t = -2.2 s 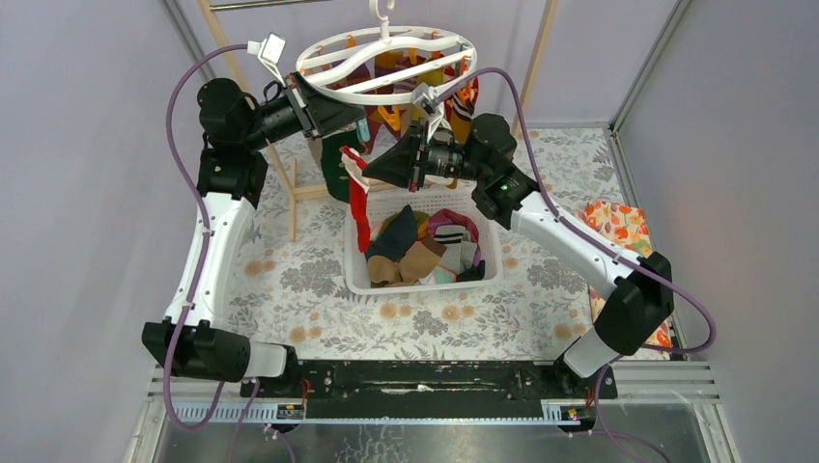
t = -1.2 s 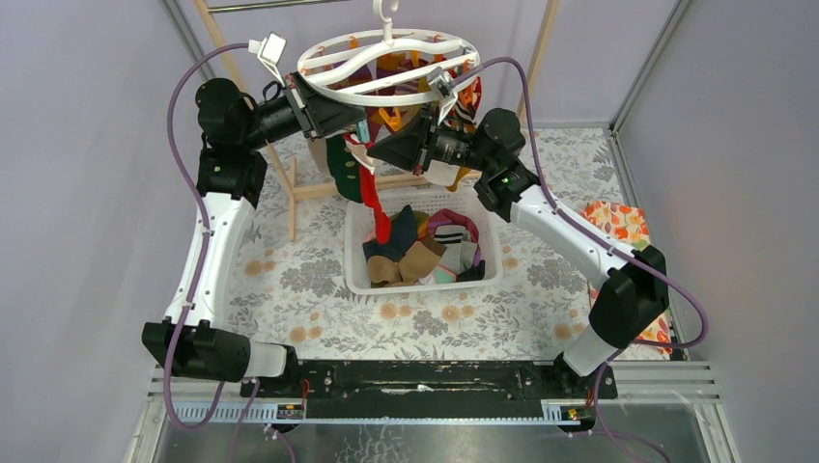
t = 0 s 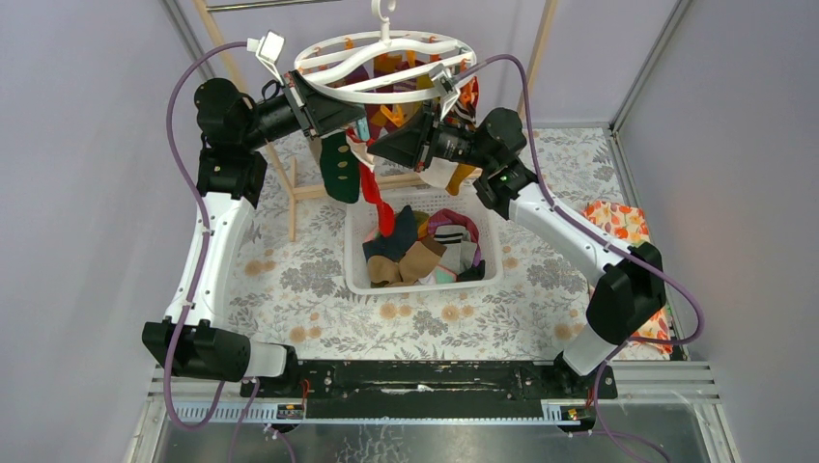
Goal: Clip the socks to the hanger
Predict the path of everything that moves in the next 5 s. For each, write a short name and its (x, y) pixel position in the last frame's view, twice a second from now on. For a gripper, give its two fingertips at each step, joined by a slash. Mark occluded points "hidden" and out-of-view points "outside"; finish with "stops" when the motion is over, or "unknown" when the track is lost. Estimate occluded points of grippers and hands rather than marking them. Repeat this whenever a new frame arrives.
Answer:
robot's right gripper: (368, 146)/(368, 146) (369, 145)/(369, 145) (370, 139)/(370, 139) (374, 135)/(374, 135) (376, 134)/(376, 134) (382, 161)/(382, 161) (368, 157)/(368, 157) (366, 156)/(366, 156) stops

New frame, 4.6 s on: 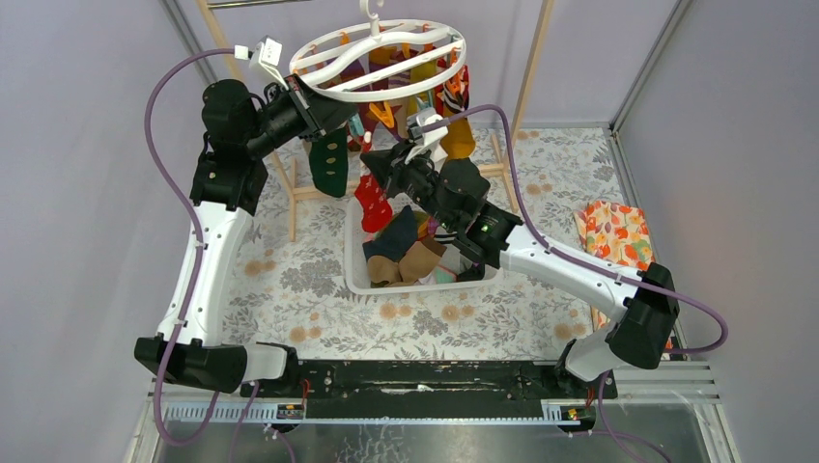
red Santa sock: (372, 193) (367, 186) (371, 187) (364, 183) (363, 182) (356, 178) (351, 175) (351, 171) (351, 168) (351, 168) (356, 165)
robot's left gripper: (353, 106)/(354, 106) (353, 106)/(354, 106) (353, 106)/(354, 106) (353, 106)/(353, 106) (348, 108)/(358, 106) (331, 114)/(353, 112) (350, 158)/(359, 159) (350, 153)/(350, 153) (349, 154)/(349, 154) (348, 154)/(348, 154) (334, 146)/(351, 148)
robot's right gripper: (363, 153)/(363, 153) (363, 146)/(363, 146) (360, 140)/(360, 140) (356, 134)/(356, 134) (352, 133)/(352, 133) (352, 129)/(352, 129) (339, 127)/(343, 124) (381, 129)/(402, 120) (388, 121)/(409, 114) (377, 119)/(390, 113) (380, 114)/(381, 113)

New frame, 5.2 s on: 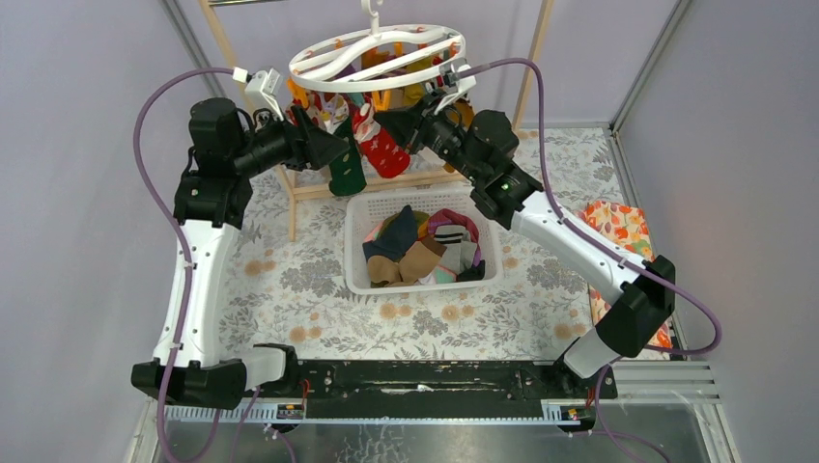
red Santa sock: (379, 143) (320, 160) (354, 155) (324, 154) (344, 150) stops
robot's left gripper: (329, 140)/(348, 143) (334, 120)/(350, 122) (339, 107)/(354, 106) (344, 103)/(354, 102) (350, 103)/(352, 103) stops
robot's right gripper: (376, 113)/(378, 112) (346, 127)/(349, 126) (344, 126)/(347, 125) (341, 126)/(344, 124) (331, 142)/(361, 126) (399, 194)/(434, 179) (420, 247)/(446, 242) (401, 227)/(425, 223) (434, 219)/(460, 218) (461, 240)/(469, 240) (446, 219)/(446, 219)

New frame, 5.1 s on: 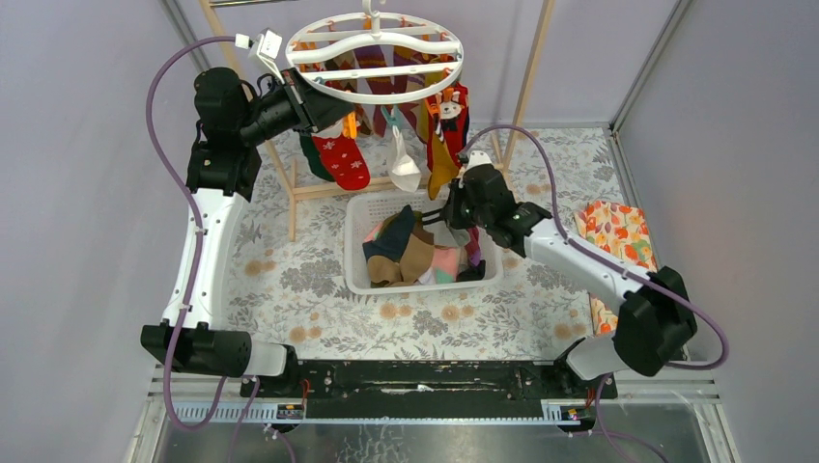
grey sock with black stripes: (447, 231) (434, 253) (436, 257) (436, 256) (435, 253) (433, 249) (430, 245) (415, 235) (390, 223) (365, 210) (359, 185)
robot's right gripper: (442, 213)/(442, 213) (432, 244)/(439, 245) (427, 237)/(446, 240) (431, 238)/(447, 243) (427, 232)/(440, 238) (429, 225)/(431, 226) (422, 225)/(426, 228) (423, 216)/(423, 216) (400, 224)/(400, 224) (363, 173)/(363, 173) (364, 155)/(364, 155)

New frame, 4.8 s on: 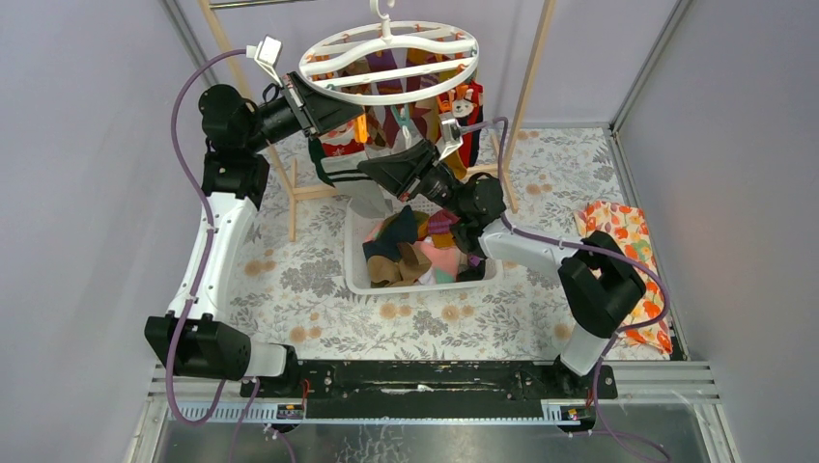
red Santa sock: (343, 151) (341, 153) (340, 155) (340, 155) (342, 154) (345, 154) (363, 157) (382, 160) (396, 159) (411, 159) (421, 153)
grey sock with black stripes: (358, 185) (361, 183) (364, 181) (363, 181) (360, 183) (359, 183) (380, 175) (401, 167) (417, 161) (433, 155) (443, 145)
robot's left gripper: (362, 108)/(363, 107) (362, 108)/(363, 107) (362, 107)/(362, 106) (362, 106)/(362, 105) (362, 106)/(362, 106) (360, 114)/(364, 112) (308, 136)/(325, 133) (276, 199)/(305, 195) (284, 220)/(312, 214) (292, 225)/(320, 224) (303, 217)/(335, 220)
robot's right gripper: (360, 162)/(360, 162) (370, 147)/(370, 147) (372, 139)/(372, 139) (372, 133)/(372, 133) (372, 129)/(372, 129) (373, 127)/(373, 123) (405, 140)/(426, 133) (498, 178)/(536, 183) (551, 225)/(588, 240) (570, 230)/(603, 249) (537, 228)/(573, 234)

